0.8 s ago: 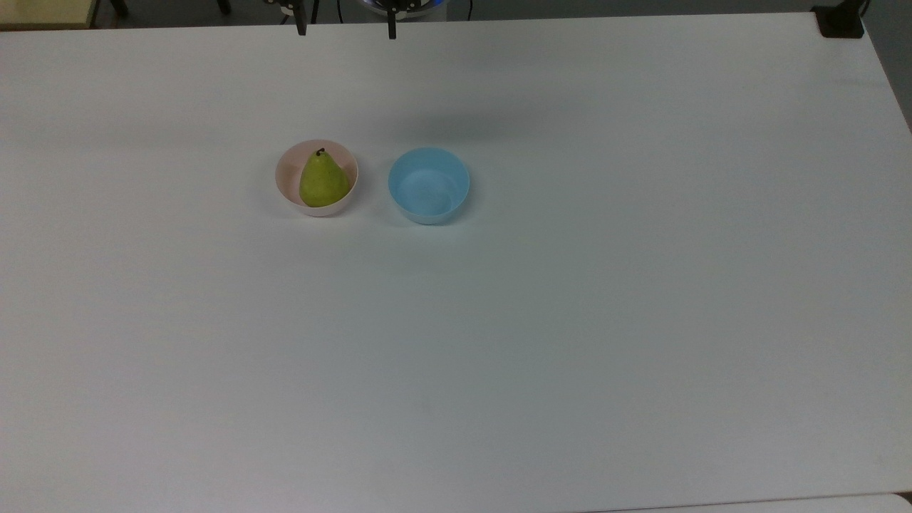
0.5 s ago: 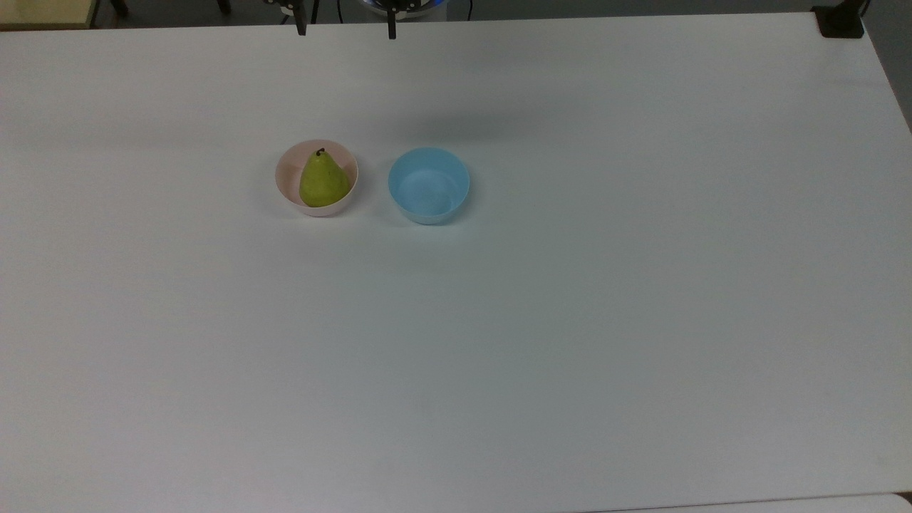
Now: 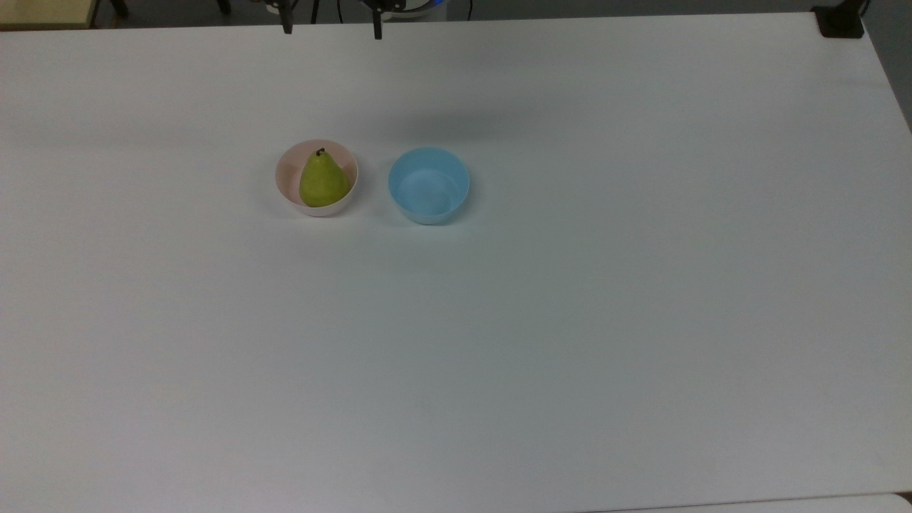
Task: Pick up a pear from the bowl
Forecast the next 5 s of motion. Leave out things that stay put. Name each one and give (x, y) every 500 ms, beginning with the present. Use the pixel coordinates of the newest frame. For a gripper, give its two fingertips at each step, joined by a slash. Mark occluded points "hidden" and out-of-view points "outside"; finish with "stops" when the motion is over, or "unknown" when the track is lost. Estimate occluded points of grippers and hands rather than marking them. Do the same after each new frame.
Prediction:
green pear: (323, 180) (323, 180) (323, 180) (323, 180) (323, 180) (323, 180) (320, 169) (282, 133) (198, 127) (176, 169) (182, 181)
gripper: (289, 23)/(373, 27) (238, 48)/(320, 40) (257, 112)/(329, 101) (268, 161)/(334, 150) (286, 182)/(344, 171) (307, 193)/(352, 183) (308, 188)/(349, 179) (280, 138)/(325, 131) (174, 128)/(220, 122) (164, 177)/(206, 172) (152, 186)/(212, 180)

